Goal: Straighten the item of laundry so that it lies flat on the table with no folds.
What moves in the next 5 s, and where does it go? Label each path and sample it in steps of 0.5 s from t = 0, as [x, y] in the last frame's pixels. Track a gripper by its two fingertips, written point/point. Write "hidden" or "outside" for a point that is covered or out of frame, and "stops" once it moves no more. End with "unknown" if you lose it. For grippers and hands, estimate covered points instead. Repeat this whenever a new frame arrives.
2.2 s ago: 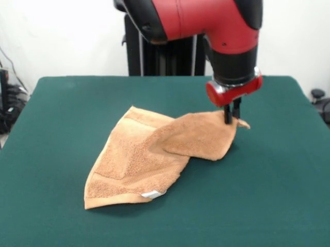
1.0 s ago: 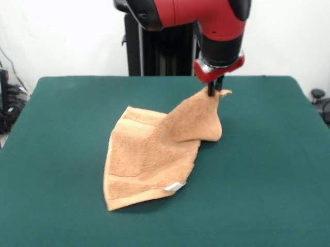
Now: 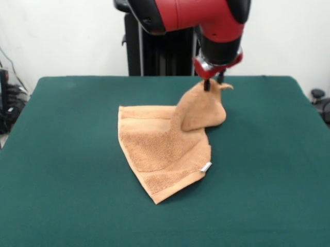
gripper: [216, 87]/[214, 88] [231, 103]/[216, 109] [229, 88]/[213, 94] [227, 79]/[209, 85] [222, 127]/[203, 131] [205, 149]/[186, 151] [189, 147]/[171, 148] [196, 145]/[177, 145] [205, 146]/[186, 146] [222, 149]/[203, 150] [227, 152]/[209, 153]

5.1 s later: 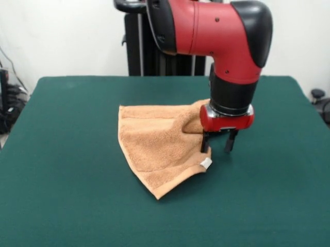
orange towel: [172, 140] [172, 140] [171, 140] [171, 139] [172, 139] [172, 139] [170, 137] [144, 139] [136, 134] [155, 130] [175, 131]
gripper: [225, 153]/[207, 154] [220, 150]/[203, 150] [213, 149]/[196, 149] [212, 151]/[195, 150] [204, 152]/[203, 152] [204, 151]/[203, 151] [206, 141]/[206, 141] [167, 144]/[166, 144] [143, 134]/[143, 134] [170, 117]/[170, 118] [203, 99]/[203, 99]

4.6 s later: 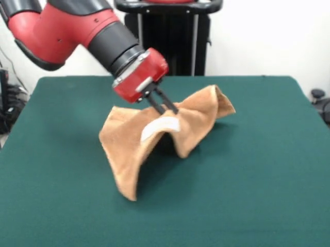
orange towel: [158, 130] [175, 132] [184, 142] [209, 165] [216, 172] [216, 172] [216, 172] [216, 173] [216, 173] [213, 176] [208, 175]
gripper: [178, 114]/[178, 114] [205, 98]/[205, 98] [220, 113]/[220, 113] [263, 130]/[260, 133] [261, 132]/[244, 142] [240, 140]/[221, 150] [214, 149]/[198, 157] [190, 142]/[175, 150] [188, 144]/[172, 151] [182, 144]/[167, 150] [148, 133]/[132, 137]

